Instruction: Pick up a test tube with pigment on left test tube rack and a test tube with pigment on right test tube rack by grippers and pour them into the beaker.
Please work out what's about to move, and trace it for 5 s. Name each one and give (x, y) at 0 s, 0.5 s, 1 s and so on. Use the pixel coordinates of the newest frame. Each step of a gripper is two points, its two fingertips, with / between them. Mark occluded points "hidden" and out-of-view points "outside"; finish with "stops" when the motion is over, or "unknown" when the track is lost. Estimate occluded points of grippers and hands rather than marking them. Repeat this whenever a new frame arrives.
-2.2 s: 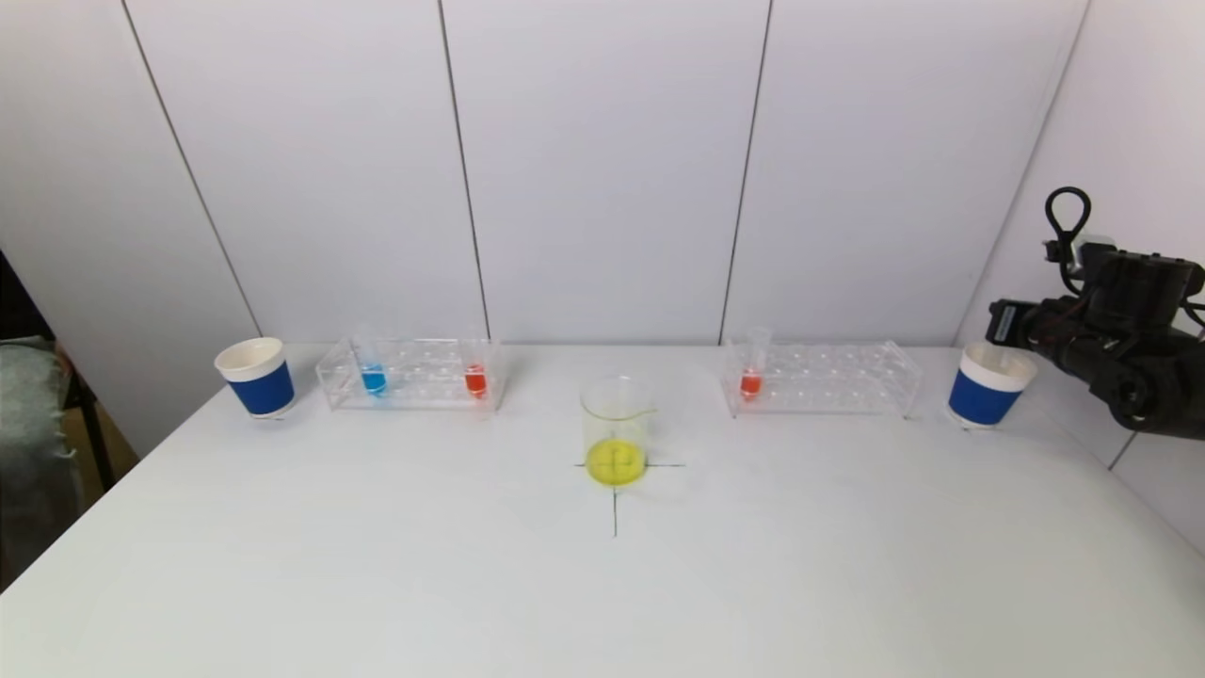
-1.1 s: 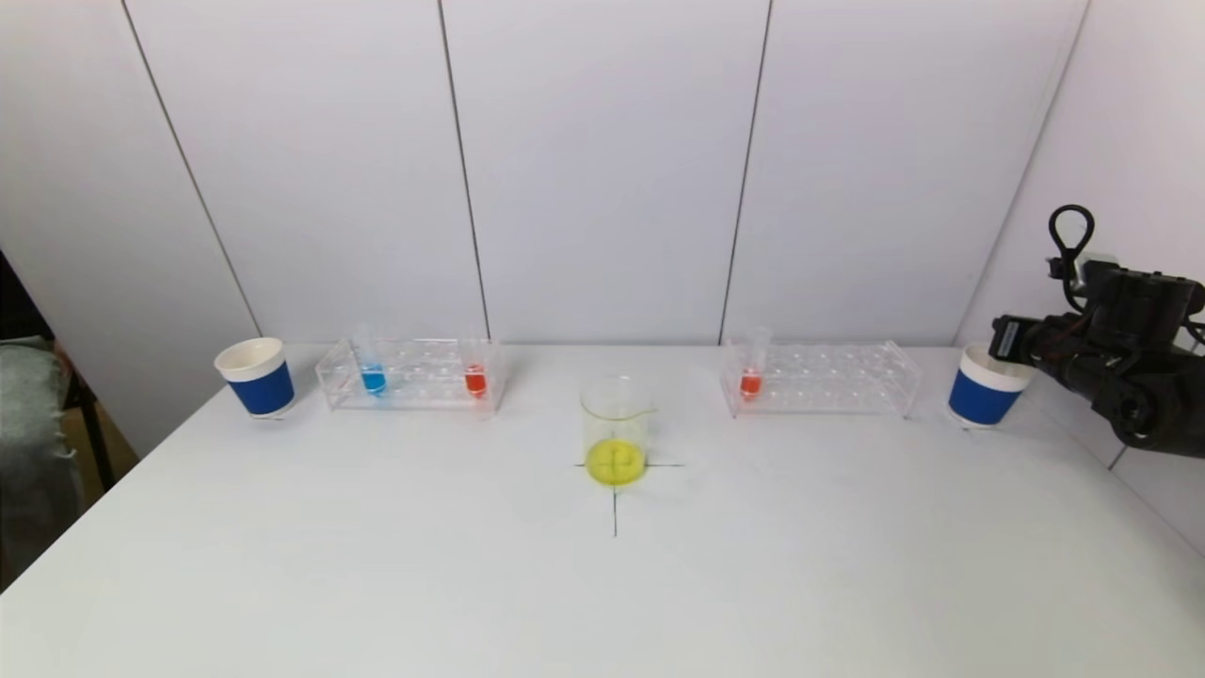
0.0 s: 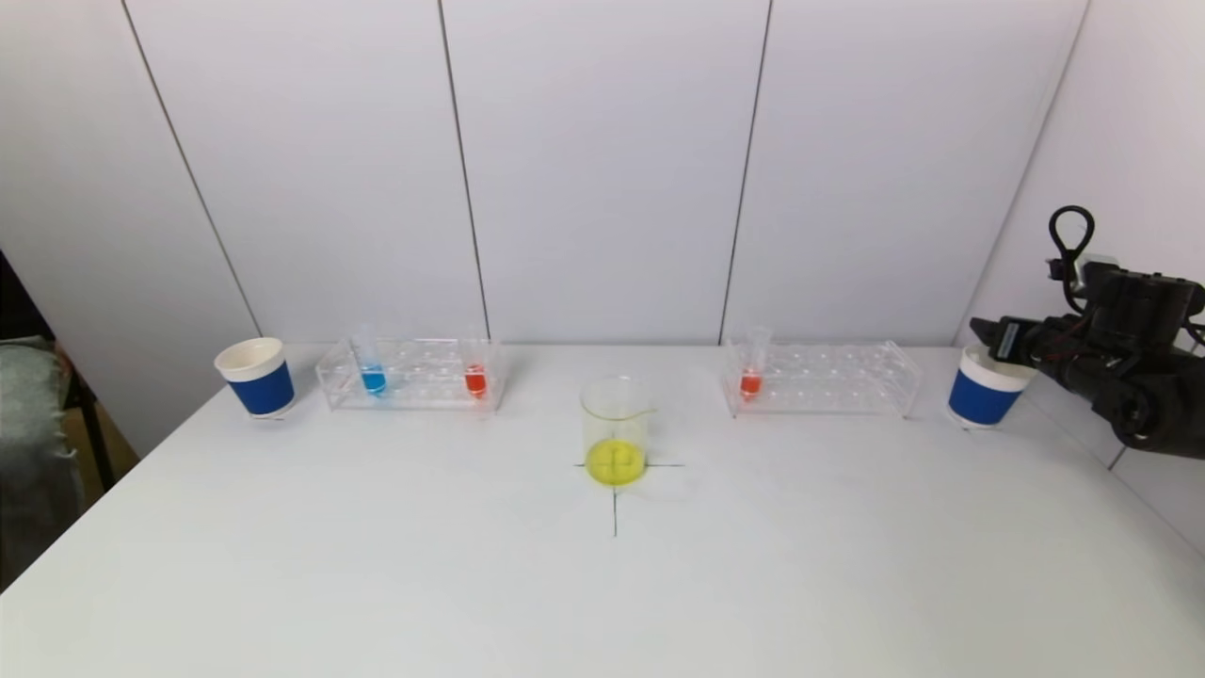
robot's right gripper: (981, 314)/(1052, 326) (981, 303)/(1067, 317) (975, 264)/(1069, 275) (995, 261)/(1106, 270) (1135, 294)/outside outside outside outside outside stops

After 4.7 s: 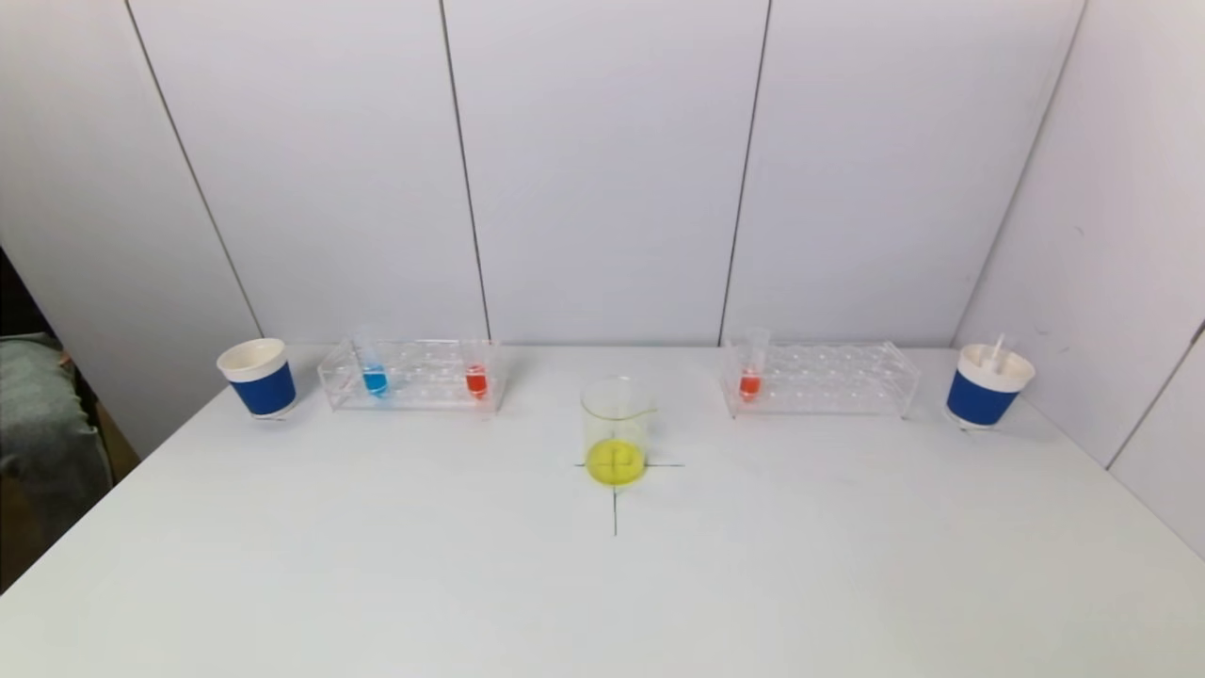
robot's left gripper: outside outside outside outside (53, 353)/(179, 382) (226, 335)/(320, 358) (308, 329)/(387, 349) (363, 341)/(433, 363) (387, 338)/(454, 358) (400, 331)/(466, 349) (408, 331)/(472, 347)

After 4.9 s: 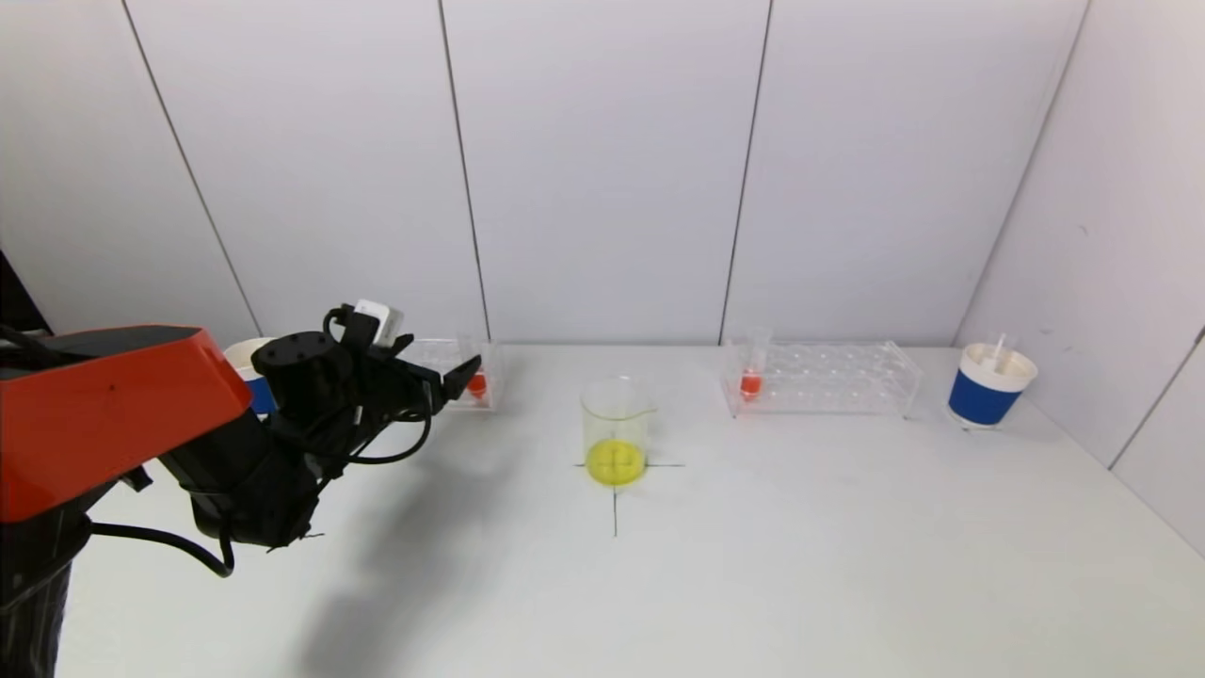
robot's left gripper: (407, 332)/(471, 349) (417, 329)/(480, 346) (423, 324)/(485, 341) (427, 324)/(489, 341) (433, 322)/(493, 339) (437, 326)/(497, 343) (440, 324)/(500, 341) (444, 327)/(493, 340) (462, 333)/(476, 337) (461, 333)/(476, 337) (460, 322)/(474, 326)

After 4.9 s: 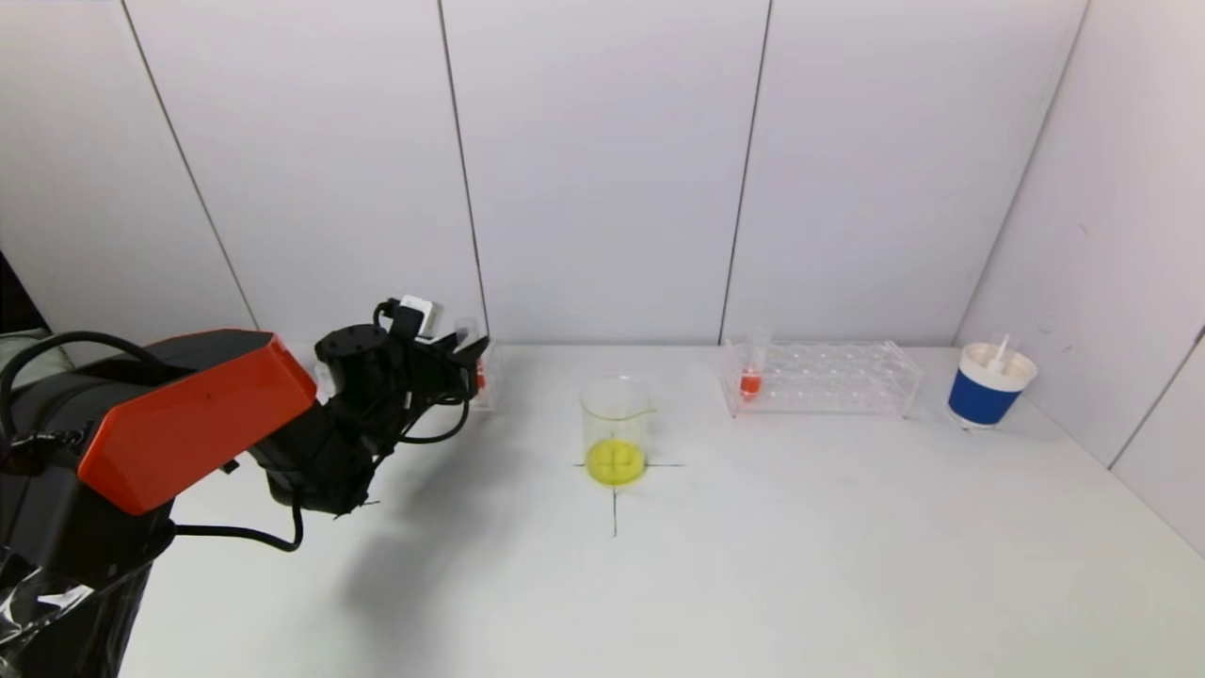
test tube with red pigment: (471, 354) (466, 328) (461, 301) (477, 277) (506, 262) (522, 282) (537, 301) (553, 318) (572, 328) (584, 331) (588, 331)
robot's left gripper: (460, 325)/(474, 329) (459, 303)/(474, 307) (453, 268)/(469, 272) (463, 237)/(480, 242) (504, 224)/(521, 231) (529, 232)/(545, 243) (550, 268)/(563, 283) (573, 294)/(583, 312) (602, 305)/(609, 325) (609, 307)/(616, 328) (619, 303)/(625, 325)

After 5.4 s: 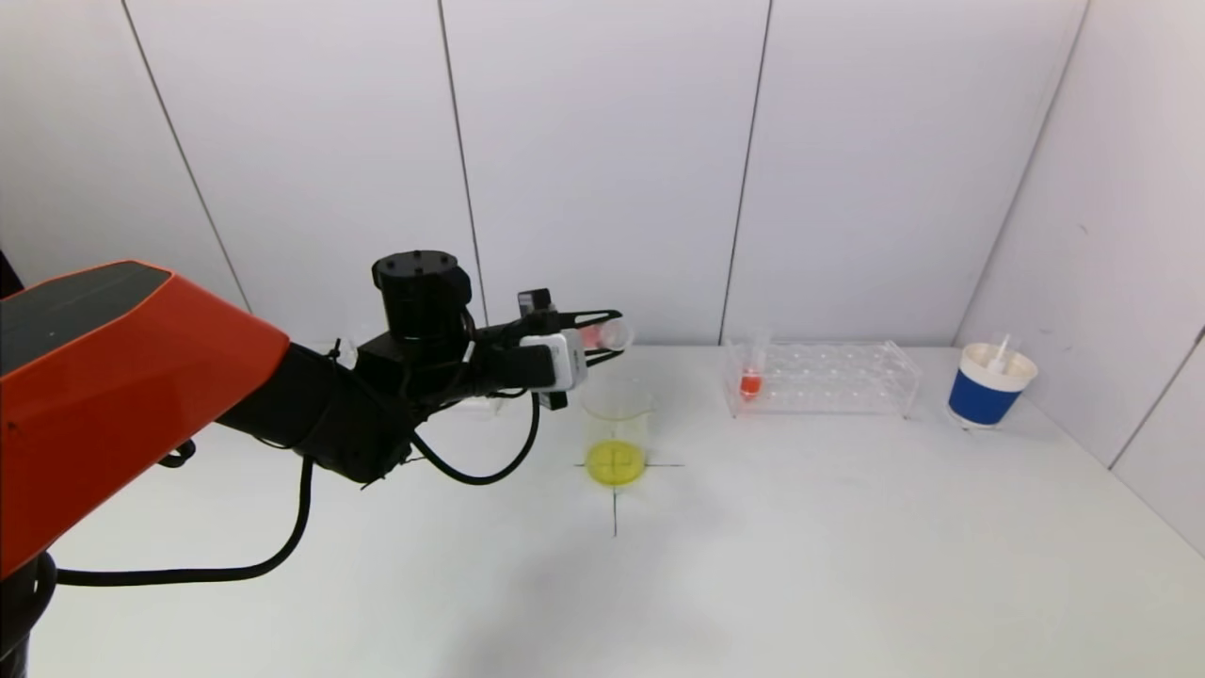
robot's left gripper: (616, 310)/(621, 332) (610, 317)/(613, 339) (610, 322)/(610, 343) (611, 318)/(610, 338) (611, 318)/(610, 338) (609, 312)/(607, 332) (607, 311)/(605, 330) (606, 316)/(604, 334) (606, 311)/(603, 329) (607, 304)/(604, 322) (607, 295)/(603, 312)

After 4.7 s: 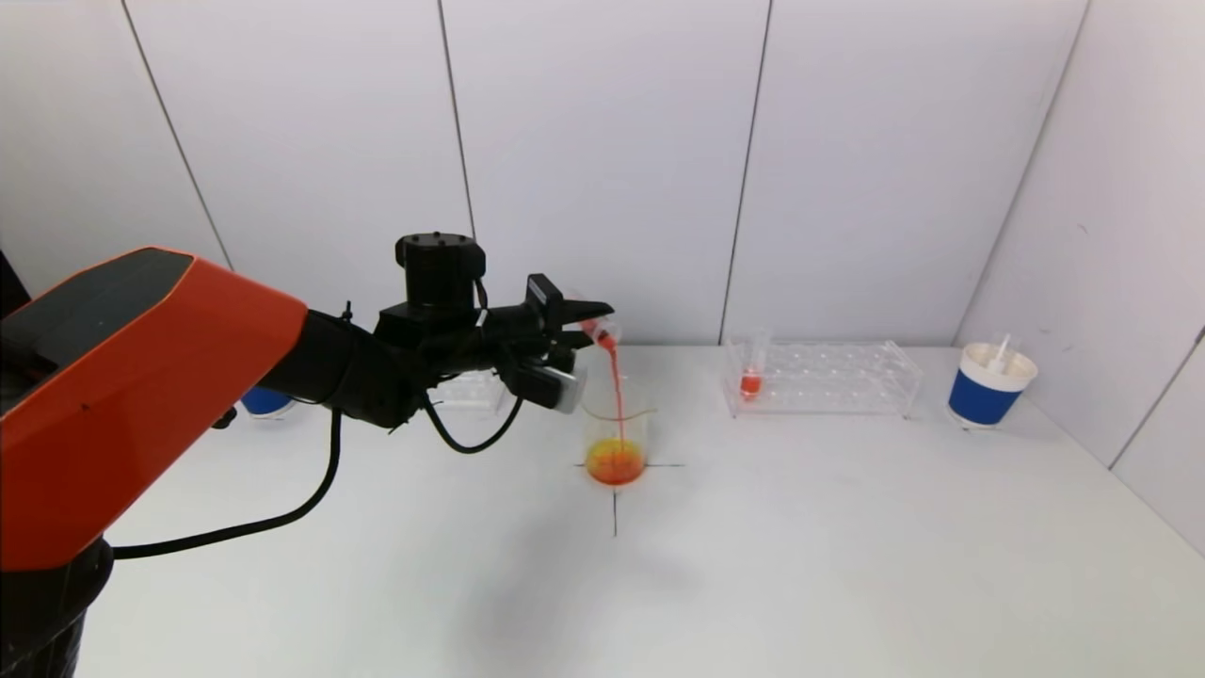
test tube with red pigment: (589, 318) (589, 311) (592, 309) (595, 307) (598, 303) (600, 298) (603, 292) (602, 284) (598, 275) (583, 280) (561, 272)
robot's left gripper: (608, 302)/(604, 319) (607, 293)/(603, 309) (609, 298)/(604, 314) (615, 292)/(609, 308) (618, 290)/(612, 305) (621, 286)/(615, 300) (625, 279)/(618, 293) (625, 283)/(618, 297) (623, 265)/(620, 282) (606, 257)/(608, 276) (588, 238)/(597, 256)

